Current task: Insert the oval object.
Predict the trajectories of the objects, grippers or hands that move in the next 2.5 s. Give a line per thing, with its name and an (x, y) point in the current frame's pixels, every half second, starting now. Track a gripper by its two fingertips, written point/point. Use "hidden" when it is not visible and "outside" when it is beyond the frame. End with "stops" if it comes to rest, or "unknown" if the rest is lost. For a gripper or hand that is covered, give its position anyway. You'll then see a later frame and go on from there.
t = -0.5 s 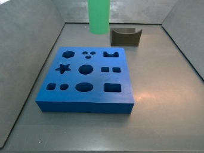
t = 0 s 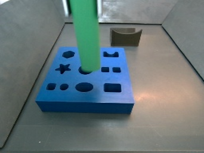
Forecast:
green oval peg: (87, 33) (85, 43) (82, 53) (79, 58) (78, 60) (79, 62)
robot gripper: (69, 17)/(99, 18) (68, 30)/(97, 32) (67, 43)/(94, 46) (64, 50)/(90, 53) (63, 51)/(89, 54) (65, 55)/(90, 57)

